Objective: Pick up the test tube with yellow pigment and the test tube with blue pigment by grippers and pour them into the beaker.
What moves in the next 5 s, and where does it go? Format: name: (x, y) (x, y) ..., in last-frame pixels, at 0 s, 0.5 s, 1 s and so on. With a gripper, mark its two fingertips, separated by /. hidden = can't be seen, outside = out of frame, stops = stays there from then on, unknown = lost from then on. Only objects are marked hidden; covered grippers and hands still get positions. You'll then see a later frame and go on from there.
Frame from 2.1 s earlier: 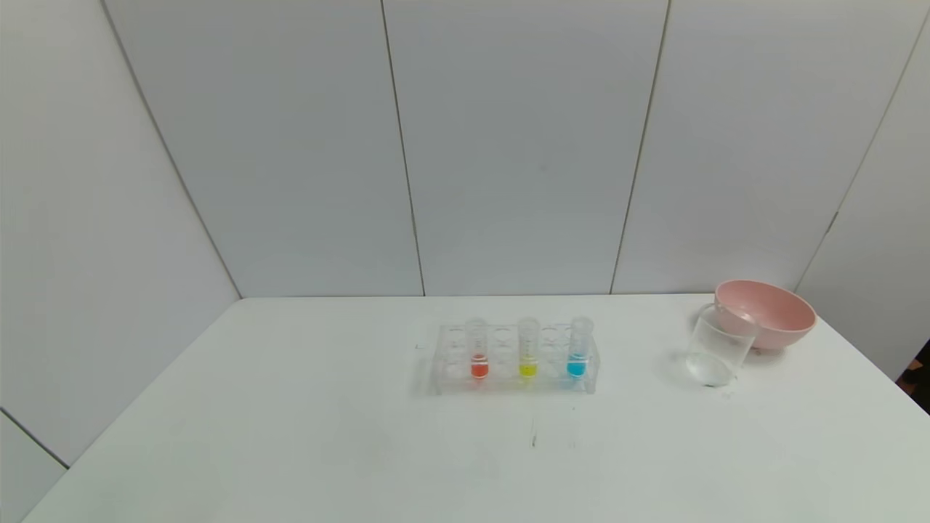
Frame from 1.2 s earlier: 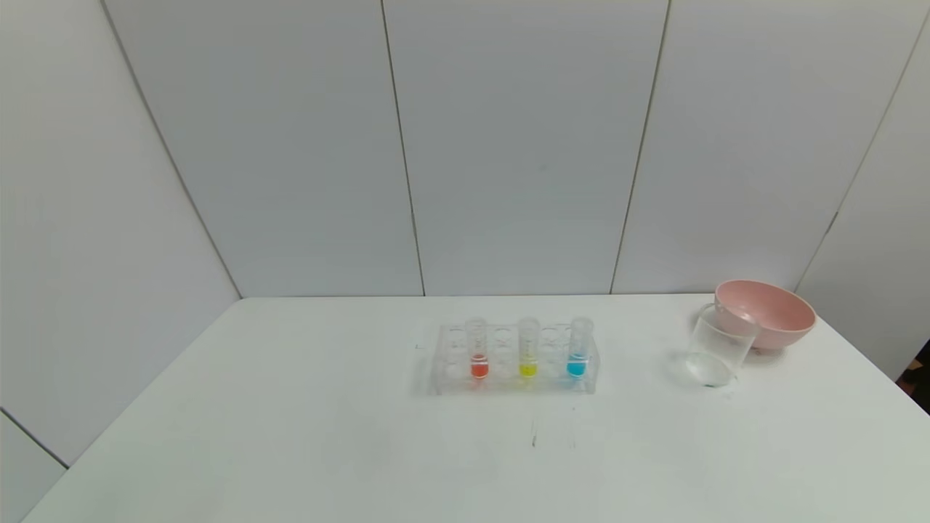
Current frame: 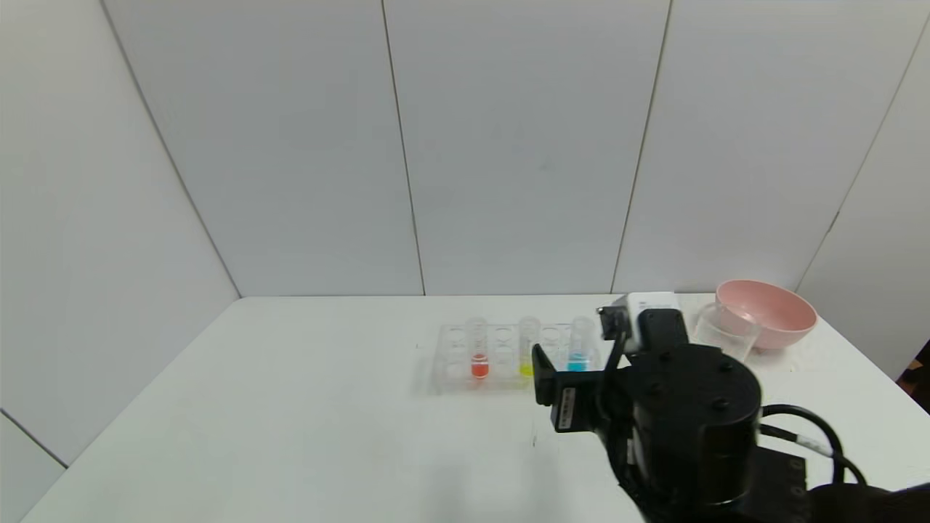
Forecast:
test tube with yellow pigment: (529, 352) (529, 352) hidden hidden hidden hidden hidden hidden hidden hidden (586, 323)
robot's right gripper: (541, 349)/(624, 346) (500, 379)/(580, 370) (493, 347)/(564, 341) (492, 330)/(556, 325) (496, 327)/(558, 323) (510, 328)/(551, 326) (521, 328)/(539, 327) (522, 316)/(541, 314) (528, 296)/(548, 294) (530, 287)/(551, 284) (568, 302)/(588, 295)

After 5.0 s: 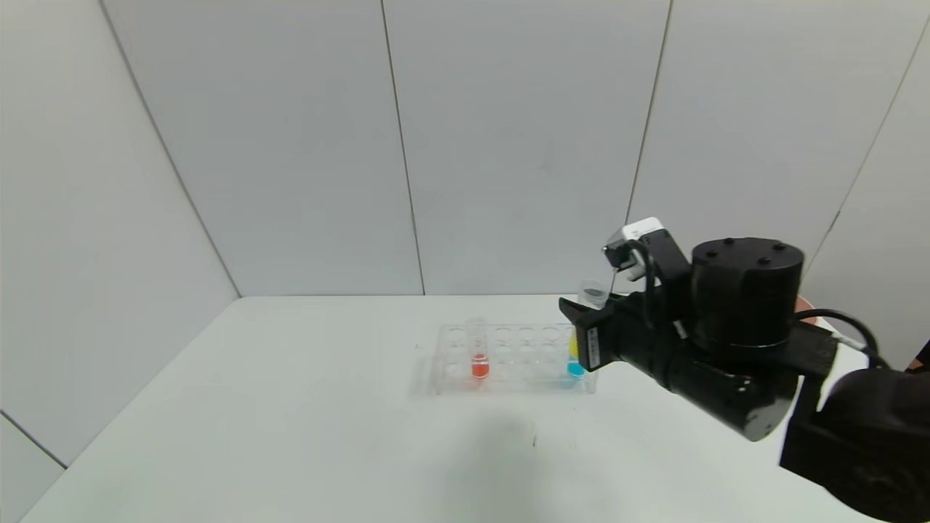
test tube with yellow pigment: (586, 323) (699, 321) (812, 320) (826, 296) (824, 285) (827, 285) (817, 296) (808, 306) (807, 310) (811, 311) (816, 307)
robot's right gripper: (568, 302)/(588, 295) (690, 320)/(704, 308) (786, 307)/(797, 295) (802, 289)/(811, 278) (792, 279)/(799, 267) (798, 281)/(803, 269) (794, 307)/(798, 294) (776, 314)/(779, 300) (778, 320)/(780, 305) (783, 322)/(784, 306) (789, 321)/(789, 303)

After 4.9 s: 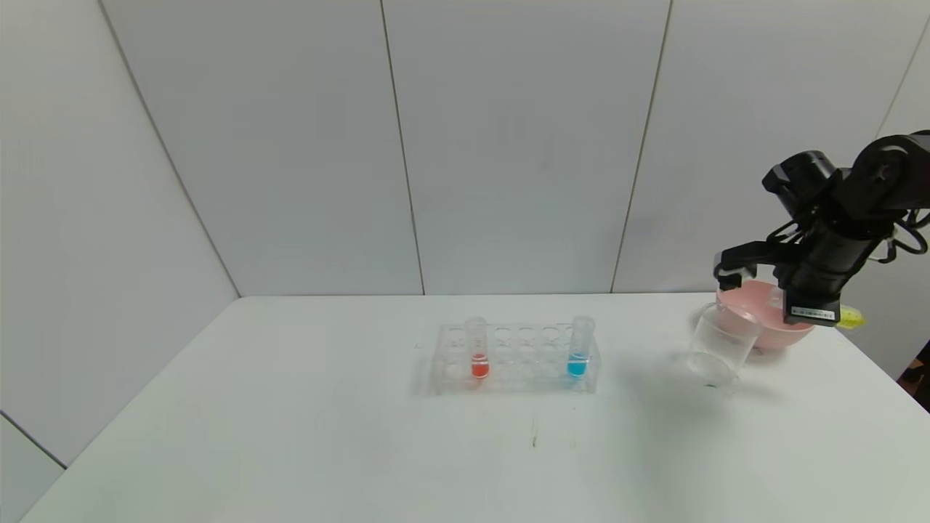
test tube with yellow pigment: (817, 309) (815, 302) (813, 295) (810, 287) (792, 285) (775, 283) (758, 278) (739, 256) (731, 238) (788, 246) (780, 252)
robot's right gripper: (790, 322)/(790, 304) (799, 308)/(797, 290) (792, 306)/(789, 287) (791, 303)/(786, 284) (789, 305)/(783, 286) (781, 304)/(776, 285) (720, 285)/(724, 269) (685, 211)/(699, 205) (718, 221)/(735, 217) (792, 220)/(811, 219) (762, 230)/(778, 230)

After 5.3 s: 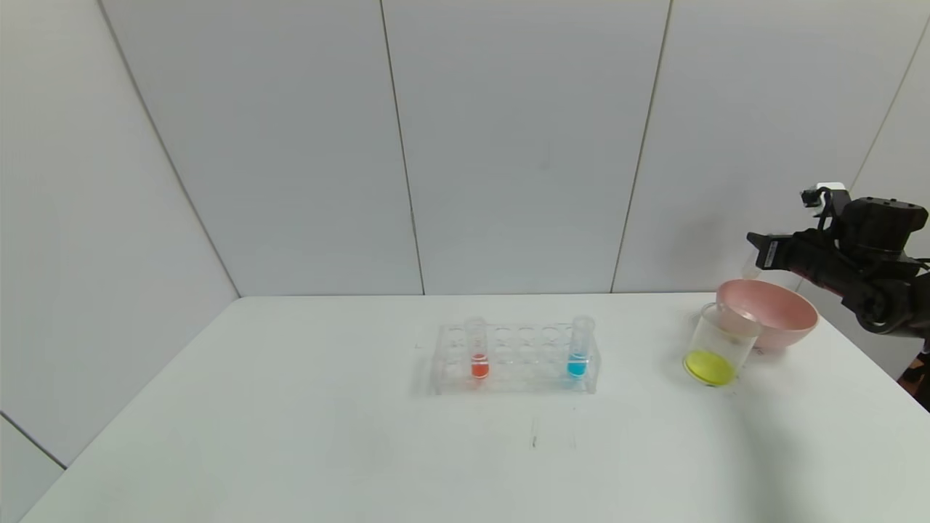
test tube with yellow pigment: (759, 256) (750, 273) (747, 317) (747, 317) hidden (747, 317) stops
robot's right gripper: (753, 239)/(768, 239) (740, 251)/(764, 251) (730, 243)/(771, 243) (701, 248)/(754, 249) (664, 287)/(732, 287) (637, 374)/(722, 368) (594, 408)/(682, 405) (560, 385)/(637, 380) (559, 337)/(625, 335) (551, 326)/(613, 323) (569, 328)/(596, 327)

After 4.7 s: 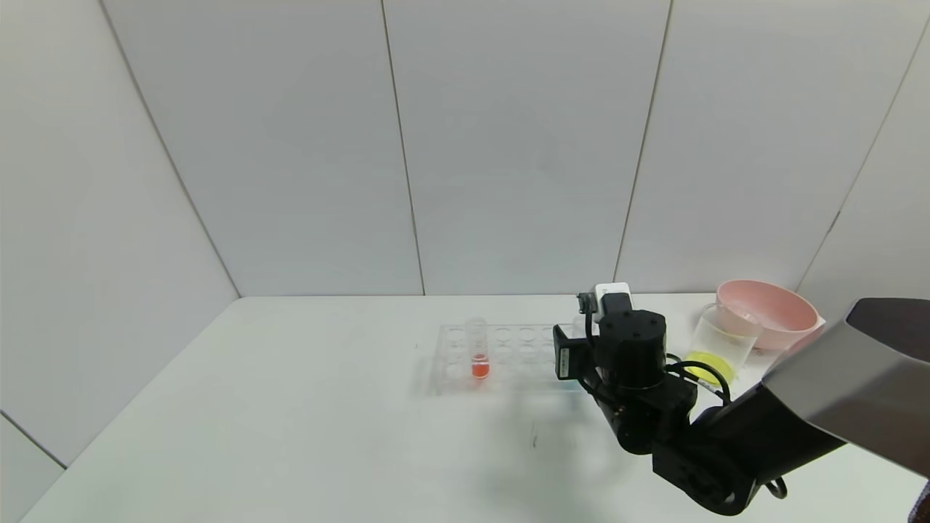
test tube with blue pigment: (580, 350) (581, 349) (587, 335) (596, 317) (597, 315) (654, 311) (778, 330) (803, 323) (812, 312) (811, 298) (805, 301)
robot's right gripper: (560, 328)/(604, 326) (574, 327)/(591, 326) (575, 315)/(592, 313) (580, 291)/(598, 289) (582, 289)/(600, 287) (637, 285)/(653, 281) (764, 309)/(774, 301) (826, 317)/(835, 307) (806, 295)/(814, 286) (783, 287)/(791, 277) (772, 292)/(778, 281)

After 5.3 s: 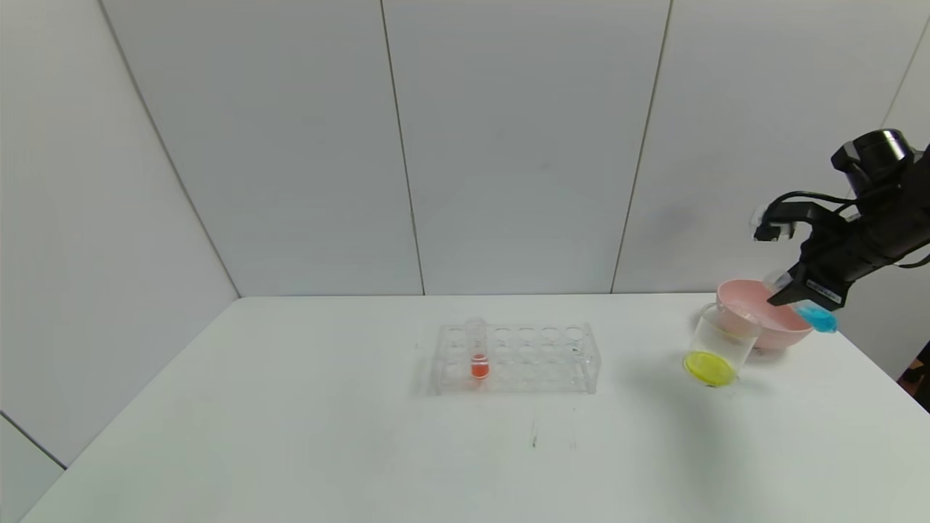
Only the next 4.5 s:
test tube with blue pigment: (802, 302) (808, 308) (812, 312) (812, 312) (811, 308) (814, 296) (813, 285) (809, 278) (779, 276) (718, 263)
robot's right gripper: (775, 302)/(779, 289) (780, 312)/(782, 298) (783, 319)/(784, 303) (781, 324)/(781, 308) (781, 320)/(779, 304) (788, 310)/(783, 293) (790, 298)/(783, 281) (788, 295)/(781, 278) (751, 288)/(750, 272) (693, 255)/(701, 245)

